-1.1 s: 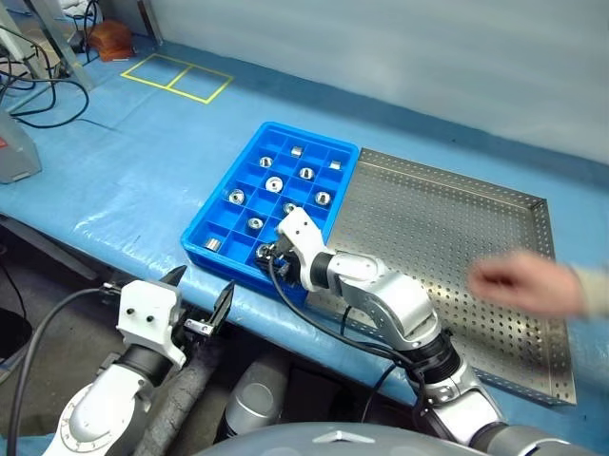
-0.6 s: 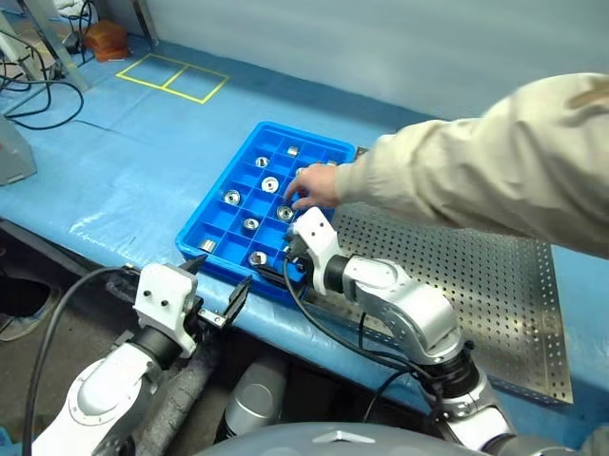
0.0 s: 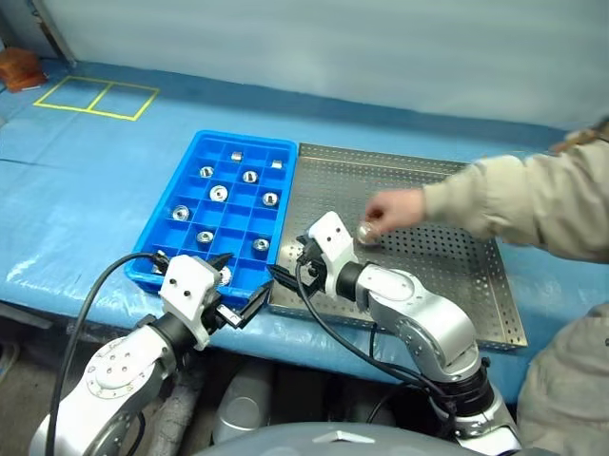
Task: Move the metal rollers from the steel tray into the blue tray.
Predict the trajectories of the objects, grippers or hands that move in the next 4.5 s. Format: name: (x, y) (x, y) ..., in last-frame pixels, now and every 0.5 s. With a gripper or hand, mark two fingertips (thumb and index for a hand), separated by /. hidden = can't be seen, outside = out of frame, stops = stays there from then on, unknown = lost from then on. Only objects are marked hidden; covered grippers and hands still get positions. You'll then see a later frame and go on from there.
silver metal roller: (366, 232) (370, 251) (357, 247) (351, 252) (324, 230) (274, 202) (262, 208) (252, 212) (224, 214) (195, 216)
left gripper: (233, 254)/(273, 280) (244, 251)/(282, 280) (257, 251)/(293, 281) (263, 250)/(300, 279) (243, 250)/(282, 275) (210, 252)/(254, 269) (206, 252)/(251, 269) (217, 241)/(260, 260) (231, 230)/(271, 249) (245, 219)/(282, 238)
right gripper: (267, 266)/(299, 237) (292, 250)/(323, 232) (324, 230)/(354, 223) (333, 244)/(360, 241) (316, 232)/(332, 227) (266, 207)/(282, 197) (250, 212)/(270, 200) (258, 219)/(288, 204) (292, 234)/(326, 219) (325, 250)/(364, 234)
human hand: (368, 237)/(364, 221) (464, 277)/(455, 248) (570, 296)/(555, 250) (559, 287)/(543, 242) (567, 295)/(548, 259) (580, 307)/(554, 285) outside outside outside outside

